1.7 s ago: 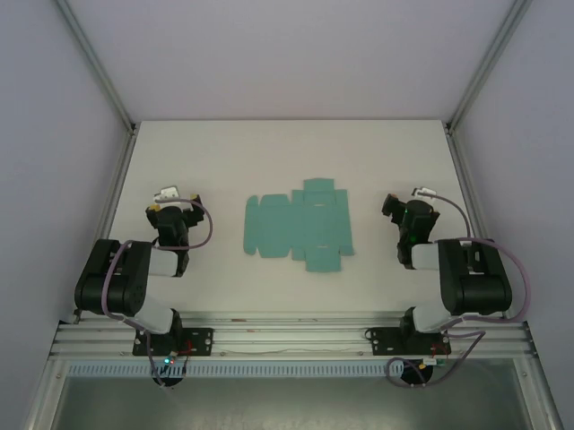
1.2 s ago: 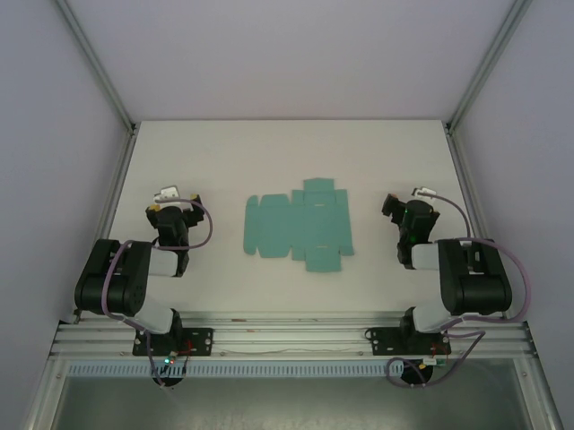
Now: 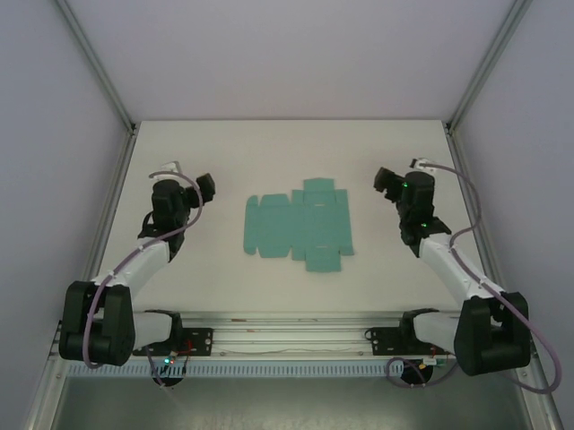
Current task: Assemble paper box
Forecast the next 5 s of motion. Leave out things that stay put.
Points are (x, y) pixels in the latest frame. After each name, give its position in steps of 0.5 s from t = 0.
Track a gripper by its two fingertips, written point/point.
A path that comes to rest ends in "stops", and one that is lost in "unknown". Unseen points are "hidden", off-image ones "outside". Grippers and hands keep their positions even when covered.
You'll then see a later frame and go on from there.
teal paper box: (300, 225) (300, 225) (300, 225) (301, 221) (303, 217) (302, 216) (306, 205) (310, 190) (311, 180) (309, 176) (307, 171)
robot's left gripper: (177, 183)/(207, 175) (226, 210)/(251, 205) (239, 222)/(262, 217) (248, 225)/(268, 219) (253, 212)/(270, 207) (255, 221)/(266, 217) (265, 213)/(265, 213) (270, 187)/(271, 188) (265, 180)/(265, 180) (261, 179)/(261, 179) (258, 177)/(259, 177)
robot's right gripper: (380, 173)/(410, 177) (329, 218)/(344, 218) (333, 226)/(341, 227) (337, 223)/(342, 224) (338, 222)/(343, 222) (337, 221)/(342, 221) (337, 222)/(346, 223) (347, 197)/(372, 198) (349, 195)/(365, 194) (351, 184)/(364, 183) (355, 178)/(355, 178)

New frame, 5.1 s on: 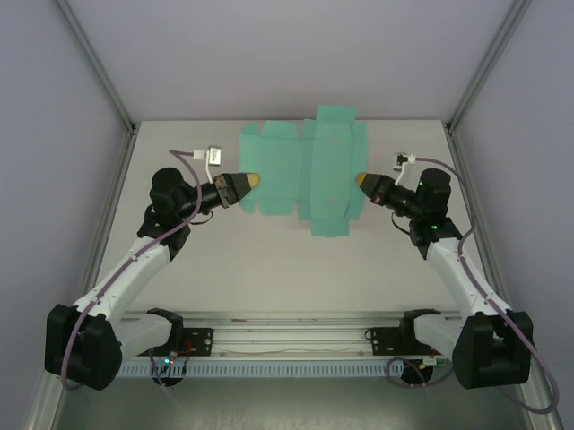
teal paper box: (307, 170) (310, 203) (314, 216) (303, 228) (301, 228) (298, 228) stops
robot's left gripper: (258, 178)/(259, 178) (221, 196)/(245, 190) (213, 206)/(240, 199) (229, 211)/(252, 204) (247, 193)/(267, 185) (268, 192)/(282, 186) (278, 191)/(285, 187) (281, 189)/(283, 188) (277, 191)/(282, 187) (236, 214)/(250, 207) (237, 225)/(250, 219)
robot's right gripper: (355, 179)/(355, 179) (351, 198)/(351, 198) (346, 202)/(346, 202) (320, 196)/(320, 195) (300, 197)/(300, 197) (298, 193)/(298, 193) (298, 195)/(298, 195) (299, 195)/(299, 195) (298, 195)/(298, 195) (299, 197)/(299, 197) (300, 200)/(300, 199)

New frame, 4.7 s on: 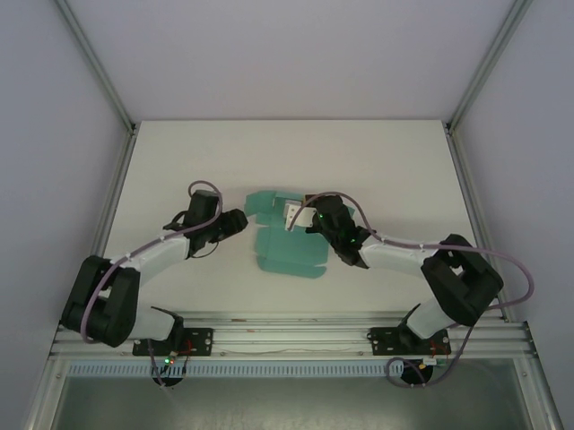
robot's left gripper: (231, 225)/(245, 219) (240, 222)/(255, 216) (257, 221)/(271, 217) (262, 219)/(280, 218) (258, 218)/(282, 218) (235, 201)/(264, 198) (205, 199)/(231, 189) (232, 201)/(252, 196) (256, 200)/(269, 202) (267, 204)/(279, 209) (274, 204)/(282, 208)

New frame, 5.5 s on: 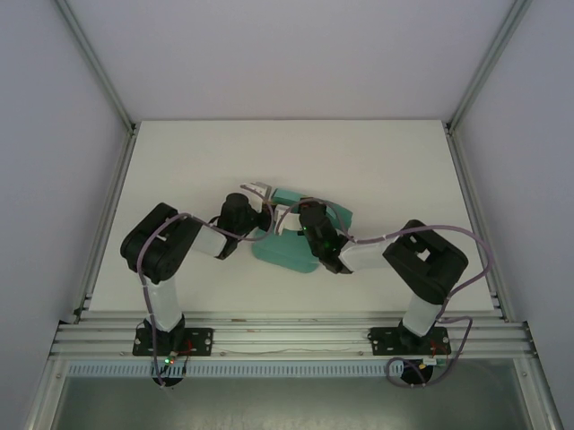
teal paper box: (295, 230) (291, 235) (290, 236) (291, 238) (291, 239) (292, 236) (283, 227) (282, 226) (281, 226) (283, 212) (279, 209)
robot's left gripper: (277, 202)/(281, 204) (278, 204)/(280, 206) (279, 206)/(281, 208) (280, 207)/(283, 208) (278, 206)/(283, 209) (282, 203)/(282, 203) (265, 197)/(266, 197) (261, 204)/(262, 204) (262, 205)/(263, 205) (258, 195)/(259, 195) (250, 192)/(252, 192)
robot's right gripper: (298, 200)/(297, 199) (298, 213)/(301, 197) (298, 213)/(323, 187) (285, 186)/(310, 167) (282, 203)/(302, 183) (283, 202)/(304, 182) (315, 203)/(344, 185) (316, 215)/(344, 199) (302, 202)/(330, 189) (300, 177)/(332, 168) (311, 187)/(344, 178)

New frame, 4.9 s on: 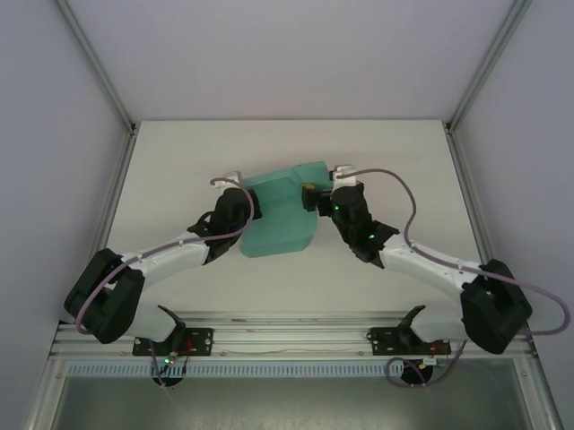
robot's right gripper: (306, 189)/(338, 179) (326, 198)/(358, 191) (315, 201)/(345, 193) (304, 204)/(332, 195) (314, 197)/(344, 188) (303, 202)/(331, 193) (298, 199)/(325, 190) (293, 194)/(314, 190) (297, 190)/(314, 187) (328, 197)/(355, 183) (334, 199)/(346, 187)

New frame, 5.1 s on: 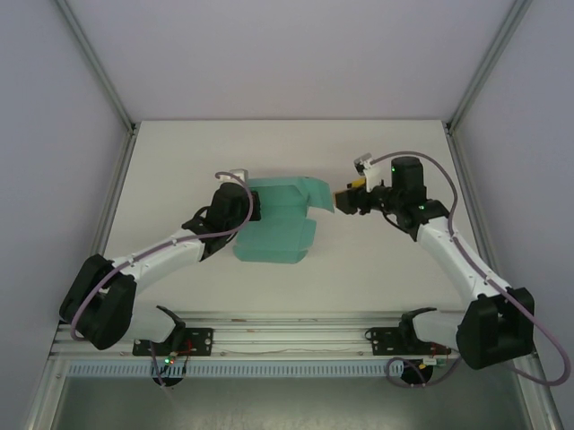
teal paper box: (278, 218) (276, 218) (275, 219) (277, 214) (283, 210) (288, 207) (289, 207) (294, 204) (300, 202) (299, 205) (294, 212)
robot's left gripper: (255, 194)/(256, 194) (257, 192)/(258, 192) (258, 193)/(259, 193) (255, 192)/(256, 192) (253, 193)/(254, 193) (257, 190)/(258, 190) (258, 193)/(259, 193) (263, 189)/(264, 189) (269, 185)/(270, 185) (271, 189)/(272, 189) (266, 192)/(267, 192)
robot's right gripper: (332, 198)/(343, 185) (318, 209)/(323, 197) (302, 214)/(307, 201) (292, 198)/(301, 188) (296, 182)/(297, 181) (300, 176)/(303, 175) (300, 180)/(301, 179) (308, 172)/(309, 172) (315, 169)/(317, 168) (312, 173)/(318, 172) (298, 183)/(327, 169)

